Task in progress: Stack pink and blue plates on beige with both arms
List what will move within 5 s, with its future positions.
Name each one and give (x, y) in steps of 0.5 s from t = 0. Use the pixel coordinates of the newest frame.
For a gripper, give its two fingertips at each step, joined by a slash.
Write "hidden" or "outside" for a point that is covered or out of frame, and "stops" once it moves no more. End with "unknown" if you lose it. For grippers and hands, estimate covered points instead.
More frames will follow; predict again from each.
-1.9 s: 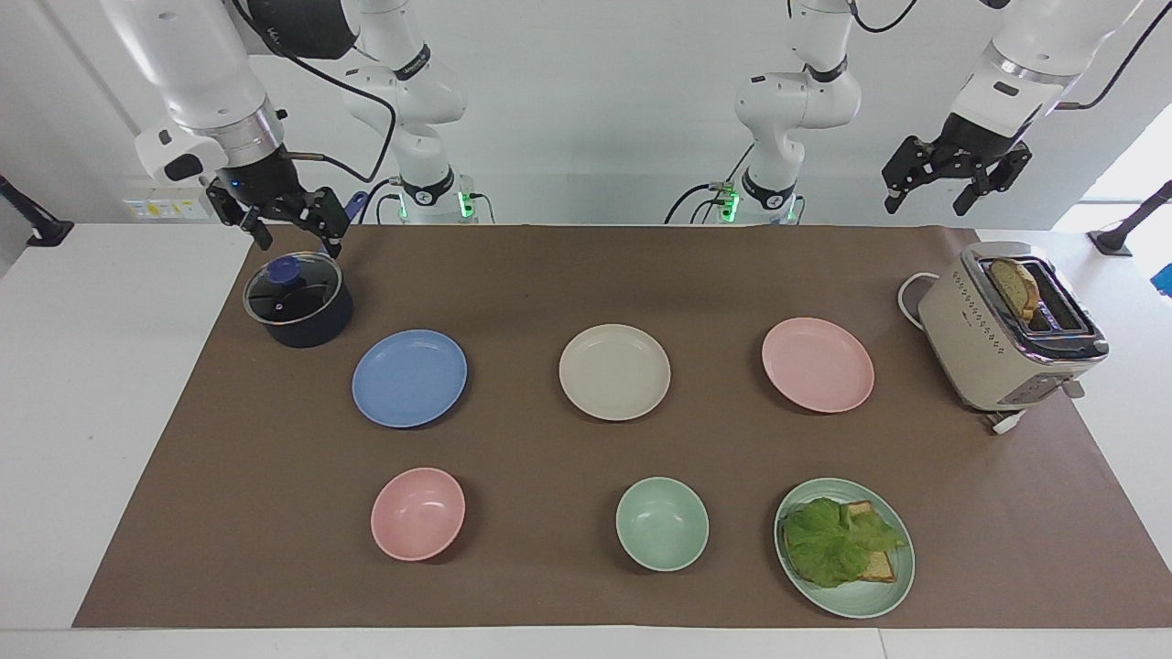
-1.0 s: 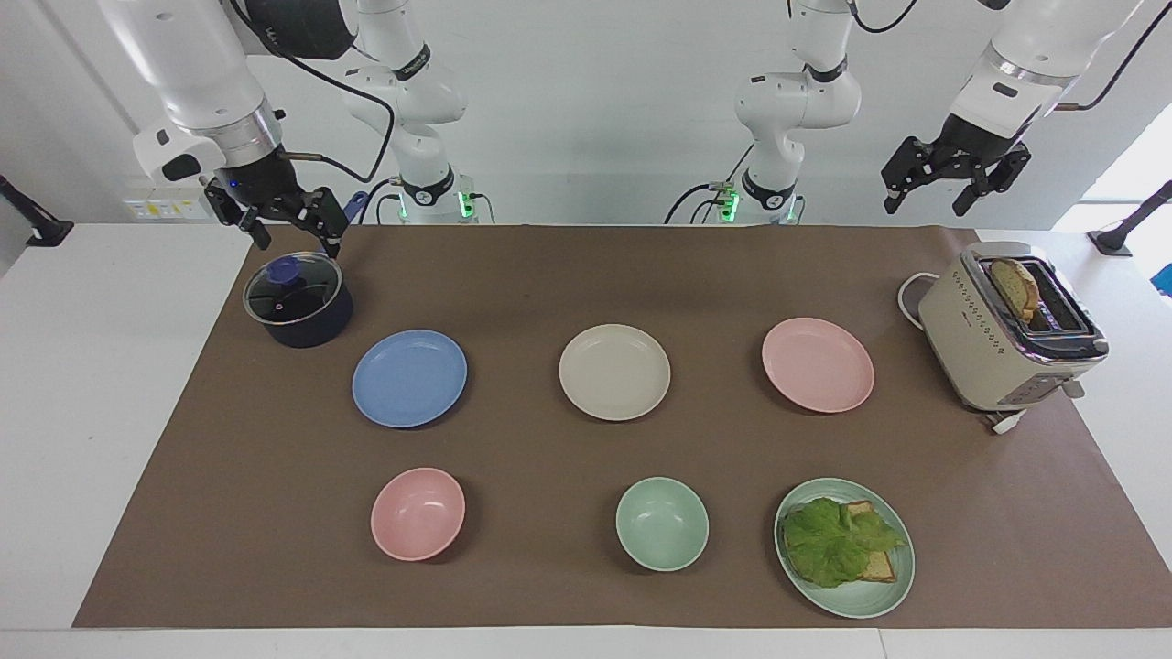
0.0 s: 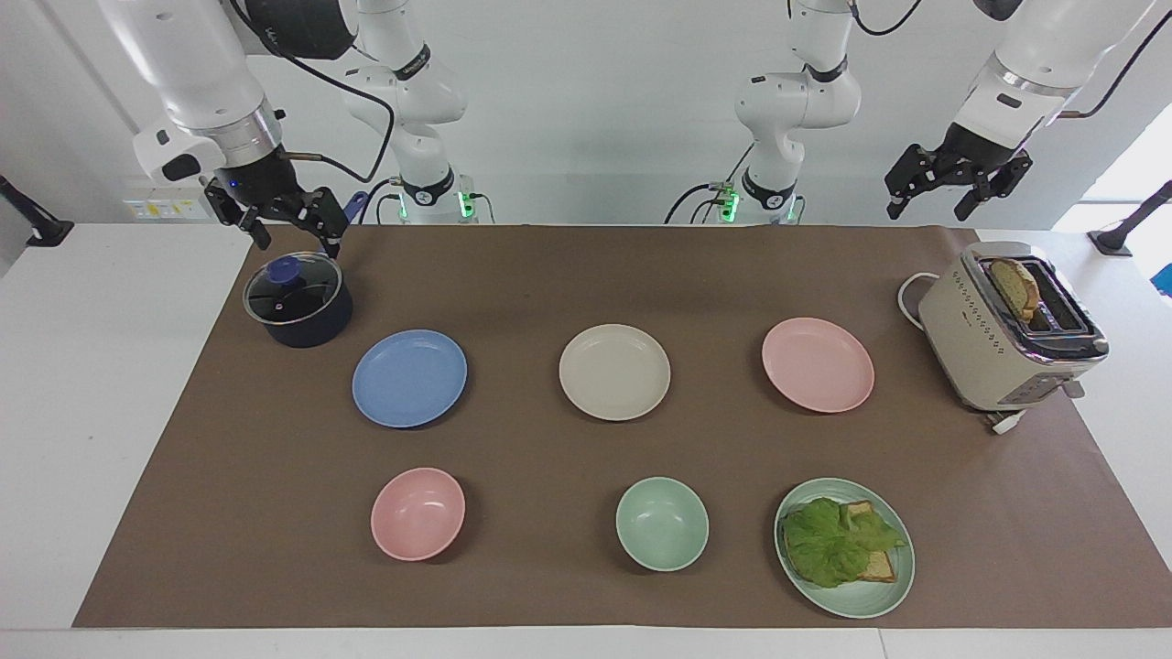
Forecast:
pink plate: (819, 364) (819, 364) (819, 364) (819, 364) (819, 364) (819, 365) (826, 371) (815, 357) (781, 347) (675, 357) (621, 364)
robot's left gripper: (896, 213)/(959, 213) (891, 246)/(949, 245) (885, 305)/(935, 300) (857, 346)/(902, 341) (844, 362)/(887, 356) (856, 365)/(872, 363) (888, 362)/(890, 361) (885, 335)/(887, 334) (750, 329)/(753, 329) (670, 342)/(672, 341) (667, 347)/(669, 346)

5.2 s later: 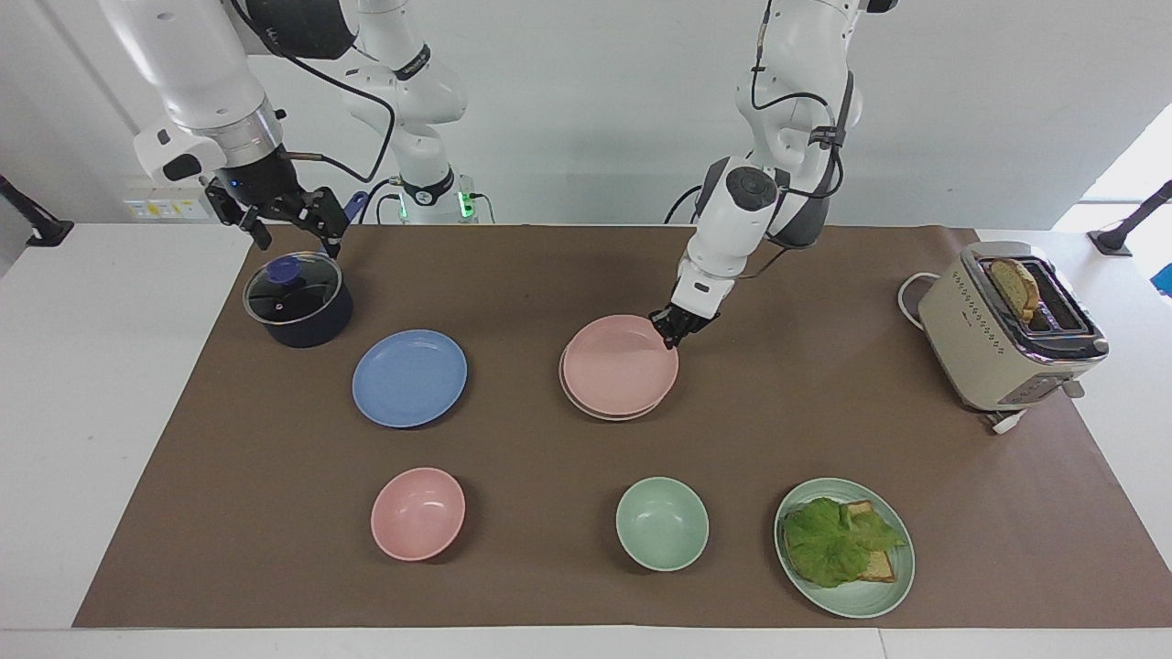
robot's left gripper: (667, 348)/(669, 347) (667, 350)/(669, 349) (667, 351)/(670, 350) (668, 358)/(698, 351) (734, 348)/(780, 339) (813, 312)/(864, 309) (865, 264)/(924, 262) (885, 247)/(944, 244) stops
robot's right gripper: (268, 244)/(332, 252) (268, 244)/(333, 252) (268, 244)/(333, 252) (268, 244)/(333, 252) (268, 244)/(333, 252) (267, 247)/(332, 255) (266, 261)/(332, 268) (286, 314)/(346, 319) (309, 359)/(363, 360) (320, 377)/(372, 376) (331, 385)/(373, 383)

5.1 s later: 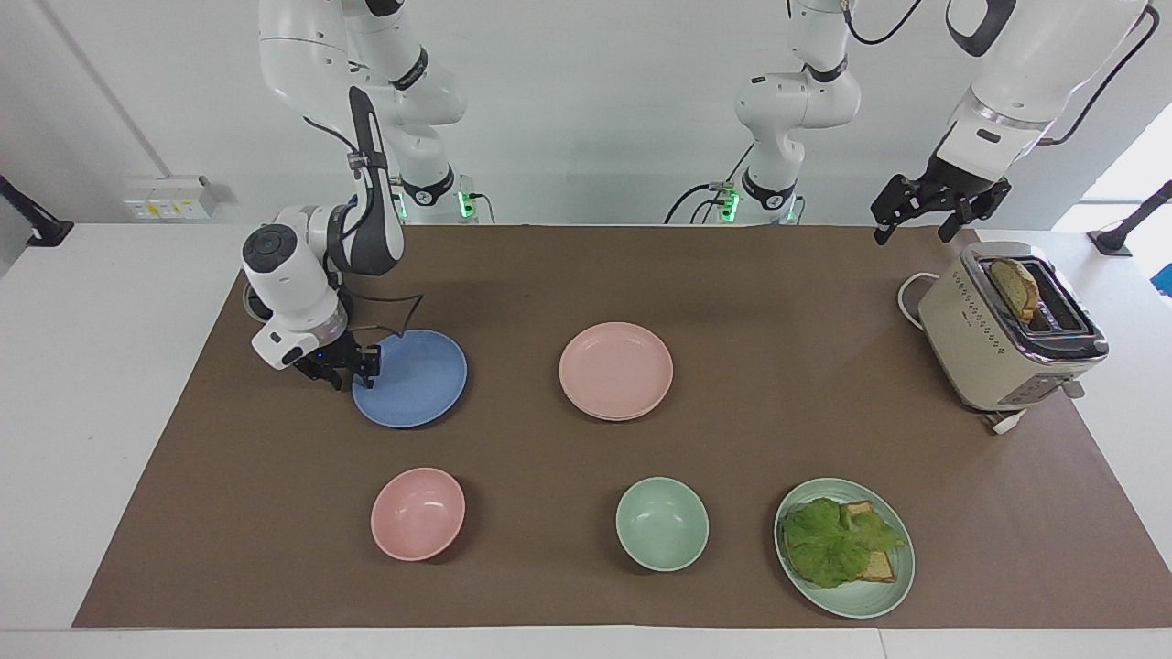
blue plate: (410, 377) (410, 377) (432, 366) (469, 364) (544, 364) (610, 367) stops
robot's right gripper: (336, 386)/(370, 384) (355, 381)/(361, 381) (371, 365)/(374, 364) (440, 365)/(443, 364) (533, 365)/(536, 365) (558, 370)/(561, 369) (566, 366)/(569, 365) (550, 368)/(582, 361) (503, 358)/(553, 349) (376, 274)/(434, 272) (306, 221)/(372, 226)

